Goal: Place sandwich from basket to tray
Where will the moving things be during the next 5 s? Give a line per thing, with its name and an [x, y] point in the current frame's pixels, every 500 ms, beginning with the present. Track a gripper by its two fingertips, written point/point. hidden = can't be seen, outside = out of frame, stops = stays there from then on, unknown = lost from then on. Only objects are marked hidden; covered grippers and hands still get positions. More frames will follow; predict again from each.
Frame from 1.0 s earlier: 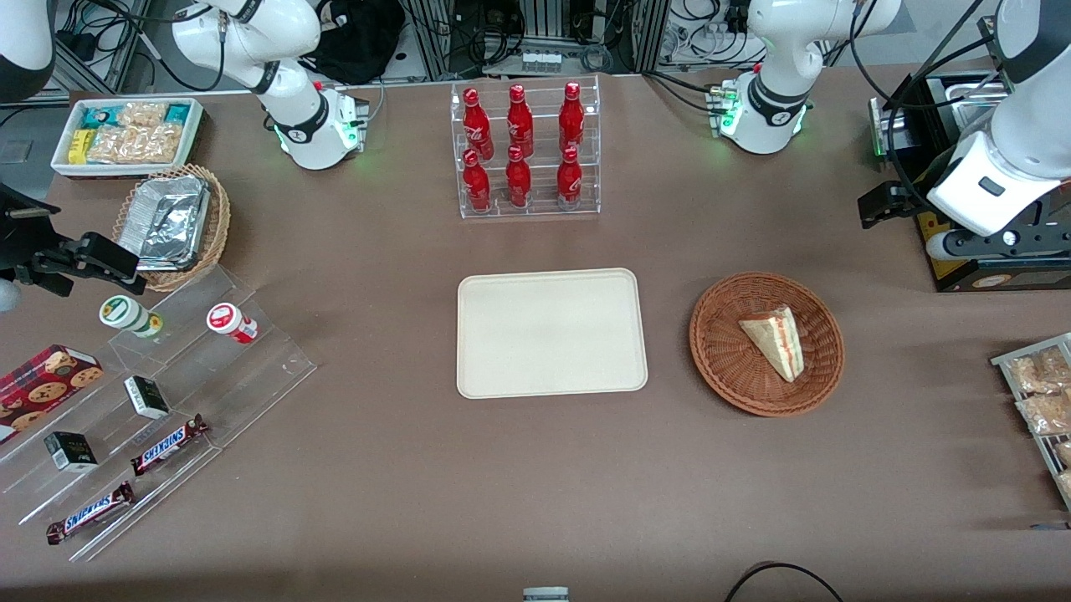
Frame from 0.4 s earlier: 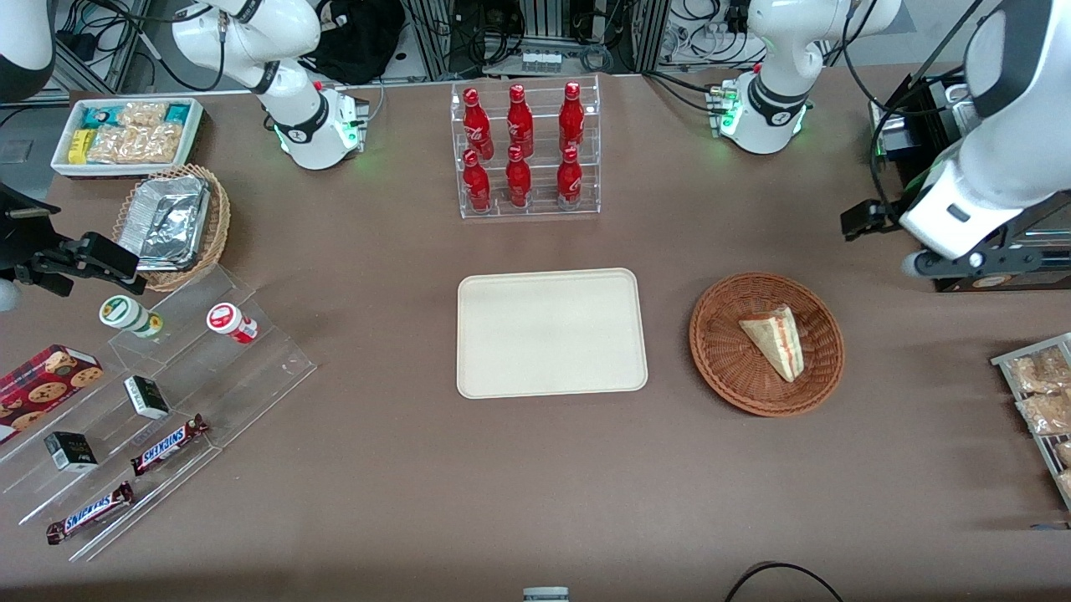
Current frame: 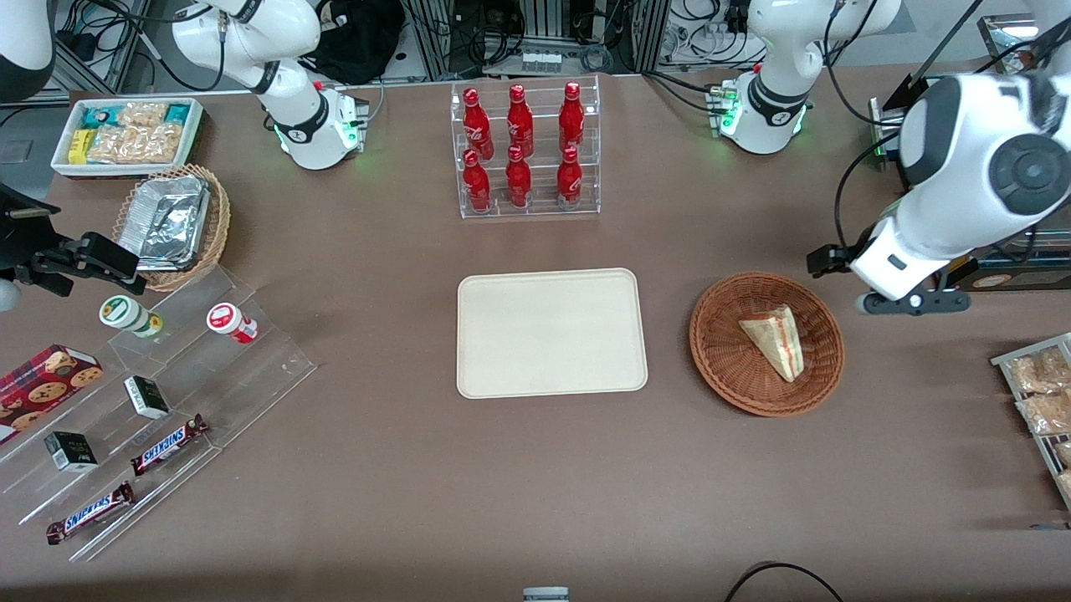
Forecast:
triangular sandwich: [775, 341] [775, 341] [775, 341] [775, 341] [775, 341] [775, 341] [774, 341] [741, 329] [678, 330] [622, 332] [565, 334]
gripper: [817, 272]/[875, 270] [788, 298]/[839, 296] [780, 311]/[826, 299] [768, 322]/[805, 298] [763, 332]/[794, 305] [763, 336]/[786, 314] [775, 331]/[784, 323] [744, 311]/[750, 307] [667, 306]/[674, 304] [602, 313]/[609, 311] [557, 317]/[564, 315]

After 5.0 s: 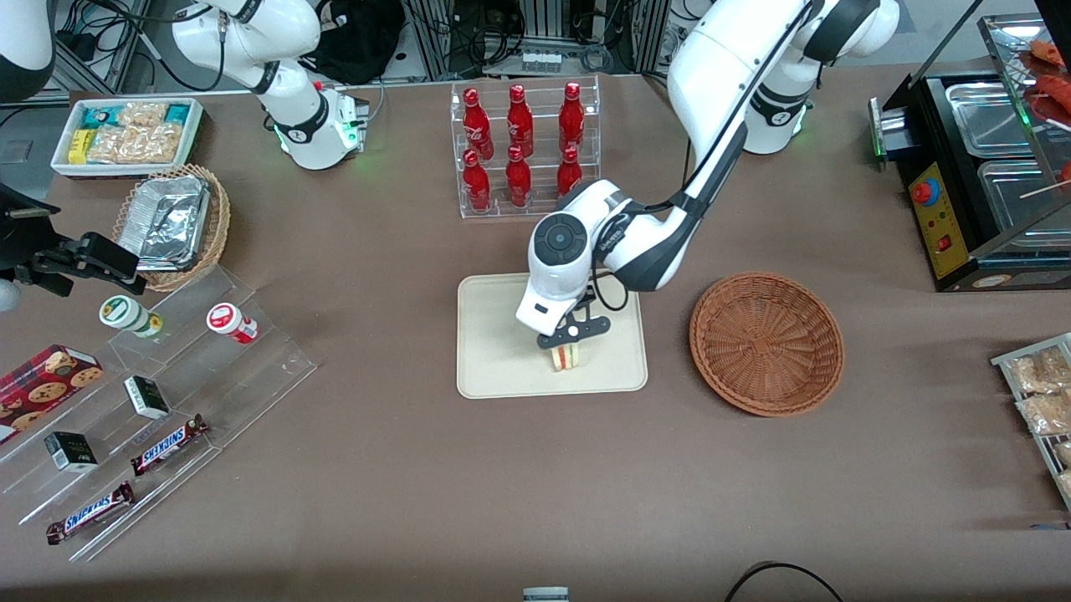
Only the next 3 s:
gripper: [556, 317]/[562, 315] [550, 318]/[556, 316] [529, 323]/[566, 313] [560, 309]/[607, 295] [644, 330]/[695, 316] [720, 312]/[774, 302] [791, 275]/[850, 271]

